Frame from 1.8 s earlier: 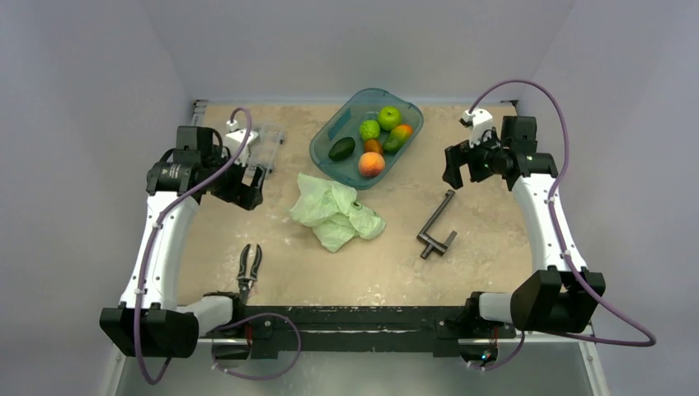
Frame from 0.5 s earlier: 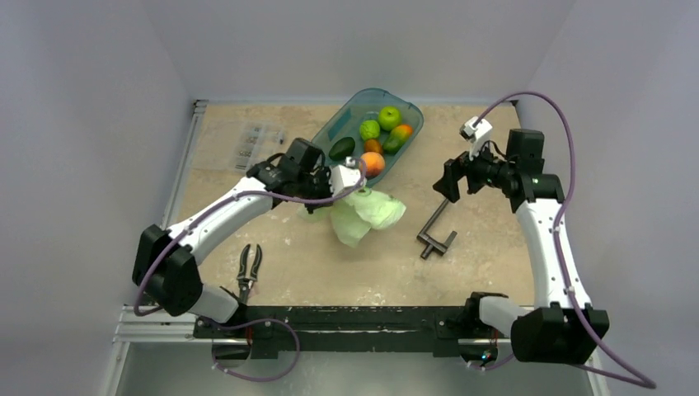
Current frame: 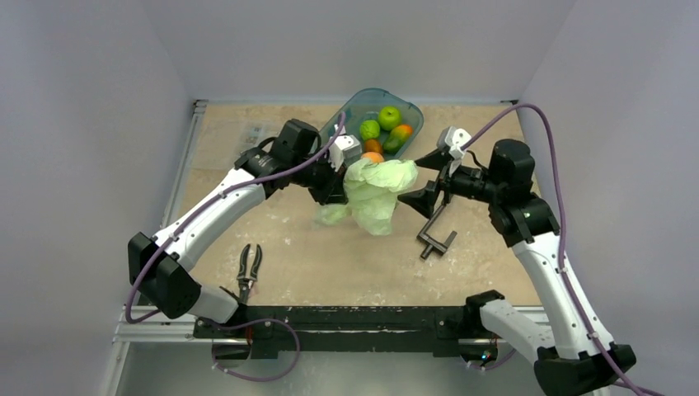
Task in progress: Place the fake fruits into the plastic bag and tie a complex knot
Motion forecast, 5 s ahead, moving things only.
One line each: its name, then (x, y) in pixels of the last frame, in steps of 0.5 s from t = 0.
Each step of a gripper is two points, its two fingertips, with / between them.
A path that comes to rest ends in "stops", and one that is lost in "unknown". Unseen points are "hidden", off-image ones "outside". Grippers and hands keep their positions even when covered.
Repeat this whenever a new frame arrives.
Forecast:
light green plastic bag: (369, 194) (368, 187) (371, 175) (368, 183) (363, 187) (359, 203) (360, 217) (363, 213) (366, 211) (355, 214) (343, 210)
robot's left gripper: (347, 201)/(347, 201) (353, 202)/(353, 202) (349, 191)/(349, 191) (317, 193)/(317, 193) (307, 197)/(315, 216) (319, 179)/(324, 217) (320, 194)/(320, 194) (318, 188)/(318, 188) (327, 183)/(327, 183) (334, 185)/(334, 185) (333, 178)/(333, 178)
robot's right gripper: (398, 196)/(413, 165) (382, 191)/(397, 165) (389, 188)/(389, 188) (413, 180)/(413, 180) (412, 175)/(412, 175) (395, 193)/(395, 193) (401, 196)/(401, 196) (398, 206)/(408, 174) (389, 207)/(397, 168) (355, 207)/(360, 166) (361, 200)/(361, 200)

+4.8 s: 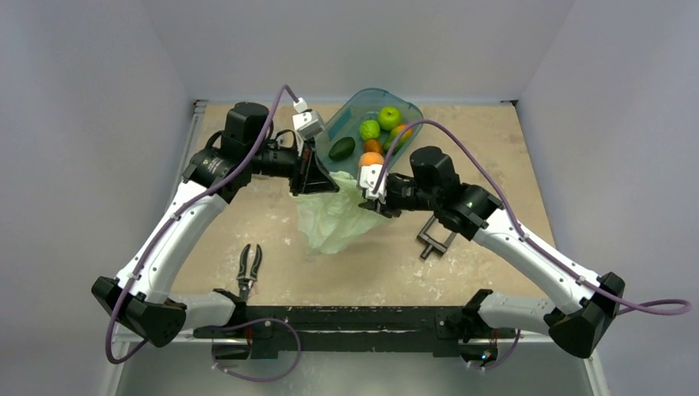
light green plastic bag: (342, 214) (344, 202) (346, 190) (348, 178) (351, 167) (354, 156) (366, 165) (387, 182) (397, 189) (387, 205) (379, 222)
robot's left gripper: (339, 187)/(339, 187) (291, 161)/(305, 191) (330, 198)/(334, 212) (285, 175)/(285, 175) (291, 177)/(301, 201) (291, 193)/(305, 223) (320, 189)/(320, 189) (313, 247)/(313, 247) (324, 217)/(324, 217) (303, 231)/(303, 231) (317, 198)/(317, 198)
robot's right gripper: (360, 203)/(361, 196) (372, 191)/(372, 191) (371, 194)/(371, 194) (407, 179)/(407, 179) (396, 175)/(396, 175) (397, 160)/(397, 160) (400, 168)/(400, 168) (418, 151)/(428, 147) (423, 151)/(444, 129) (450, 163)/(473, 150) (368, 147)/(388, 131)

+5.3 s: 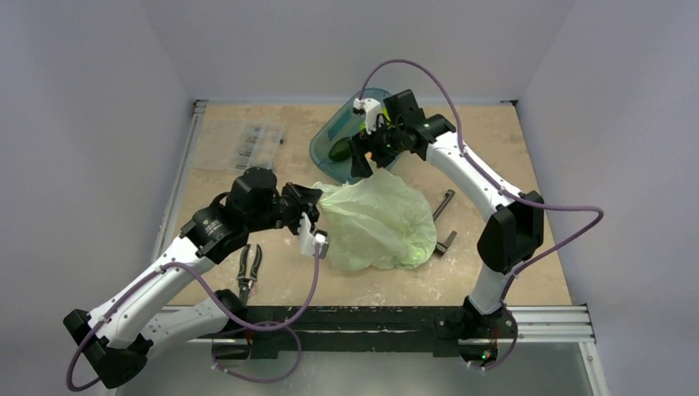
light green plastic bag: (379, 222) (378, 162) (387, 204) (382, 231) (382, 224) (373, 226) (365, 228) (374, 231) (379, 226) (378, 247) (378, 242)
robot's left gripper: (321, 194)/(321, 194) (316, 223)/(310, 253) (325, 160)/(340, 193) (359, 190)/(372, 197) (333, 197)/(333, 197) (339, 194)/(339, 194) (341, 194)/(341, 194) (319, 186)/(319, 186) (338, 182)/(338, 182) (346, 183)/(346, 183) (339, 169)/(340, 170)
robot's right gripper: (354, 172)/(371, 160) (390, 130)/(390, 130) (383, 161)/(383, 161) (386, 168)/(386, 168) (436, 168)/(437, 168) (427, 186)/(450, 168) (362, 199)/(364, 181) (408, 273)/(405, 242) (385, 234)/(388, 198) (376, 205)/(387, 170) (396, 201)/(396, 201)

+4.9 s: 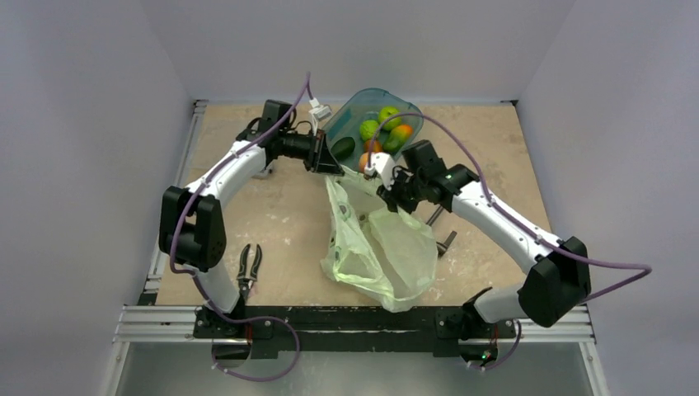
light green plastic bag: (379, 243) (369, 237) (370, 238) (376, 212) (386, 215) (405, 233) (422, 228) (419, 223) (408, 218) (409, 223) (405, 227)
teal plastic tub: (366, 138) (366, 138) (366, 138) (366, 138) (366, 138) (366, 138) (364, 144) (332, 182) (325, 187) stops
orange-red peach: (371, 164) (371, 164) (371, 164) hidden (371, 164) (371, 164) (368, 167) (329, 212) stops
dark green avocado: (342, 149) hidden (342, 149) (342, 149) (342, 149) (342, 149) hidden hidden (303, 188) stops
small brownish-orange fruit: (372, 147) (372, 147) (372, 147) (372, 147) (372, 147) (372, 147) (370, 152) (341, 189) (333, 199) (334, 198) (337, 193)
smooth green apple: (389, 117) (389, 117) (389, 117) (389, 117) (389, 117) (389, 117) (387, 122) (363, 163) (358, 168) stops
bumpy green fruit: (369, 130) (369, 130) (369, 130) (369, 130) (369, 130) (369, 130) (367, 133) (333, 169) stops
green and orange mango: (398, 138) (398, 138) (398, 138) (398, 138) (398, 138) (398, 138) (395, 143) (368, 186) hidden hidden hidden
robot's left gripper: (344, 172)/(344, 172) (354, 157)/(358, 174) (362, 237)/(360, 243) (340, 204)/(336, 233) (374, 130)/(380, 157) (357, 135)/(368, 146) (337, 171)/(344, 179) (288, 213)/(294, 220) (303, 185)/(317, 205) (308, 204)/(324, 220) (310, 210)/(317, 216)
robot's right gripper: (391, 207)/(393, 203) (391, 207)/(391, 207) (403, 215)/(403, 215) (420, 200)/(420, 200) (438, 205)/(438, 205) (457, 206)/(457, 206) (475, 208)/(475, 208) (469, 205)/(469, 205) (458, 198)/(458, 198) (460, 206)/(460, 206) (456, 206)/(456, 206)

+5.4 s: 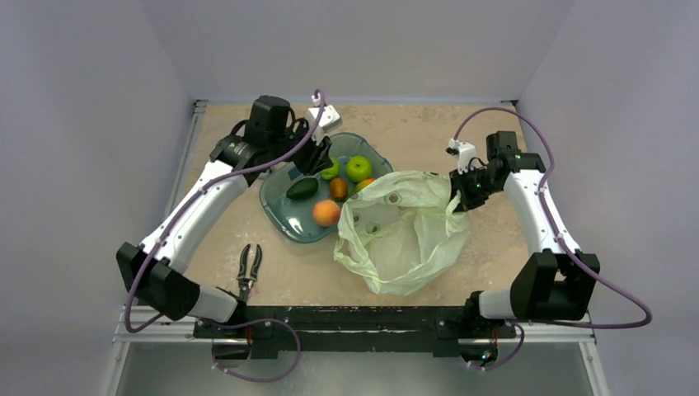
light green plastic bag: (402, 231) (399, 229) (399, 230) (391, 232) (383, 233) (374, 234) (372, 233) (374, 236) (386, 232) (397, 239) (401, 243)
teal plastic tub: (325, 187) (325, 187) (325, 187) (322, 187) (319, 187) (315, 187) stops
orange-red peach: (327, 213) (317, 223) (317, 223) (326, 209) (337, 193) (348, 177) (354, 213) (357, 255) (368, 248) (383, 249) (388, 251)
robot's left gripper: (328, 158)/(333, 165) (324, 171)/(338, 191) (303, 204)/(321, 215) (302, 214)/(319, 221) (275, 200)/(294, 204) (327, 152)/(338, 174) (367, 227)/(358, 250) (372, 241)/(353, 266) (380, 181)/(379, 220) (307, 162)/(311, 190) (299, 175)/(296, 199)
robot's right gripper: (448, 211)/(448, 211) (444, 208)/(444, 208) (444, 209)/(444, 209) (435, 207)/(435, 207) (409, 193)/(409, 193) (414, 200)/(414, 200) (410, 213)/(410, 213) (413, 214)/(413, 214) (425, 208)/(425, 208) (439, 210)/(439, 210) (445, 214)/(445, 214)

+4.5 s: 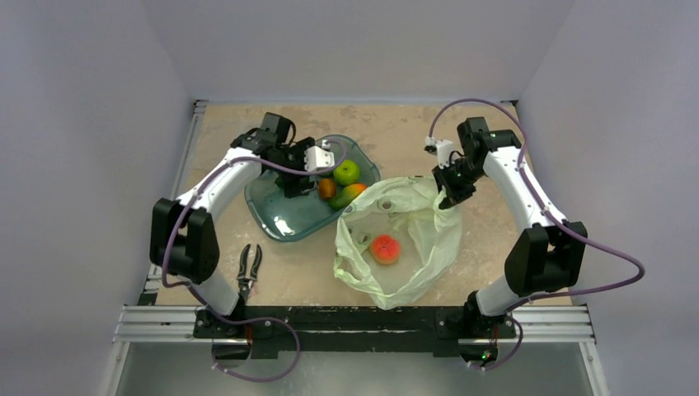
dark green avocado: (293, 180) (293, 180) (353, 181) (395, 209) (399, 235) (398, 243) stops
small brownish-orange fruit: (327, 188) (327, 188) (327, 188) (327, 188) (327, 188) (327, 188) (327, 188) (326, 188) (321, 184) (354, 166) hidden
robot's left gripper: (306, 167)/(309, 193) (298, 177)/(295, 199) (337, 151)/(338, 170) (420, 229)/(411, 247) (420, 227)/(407, 249) (434, 192)/(424, 229) (312, 144)/(333, 157) (307, 191)/(327, 187) (314, 192)/(331, 189) (346, 152)/(359, 159) (424, 228)/(419, 246)

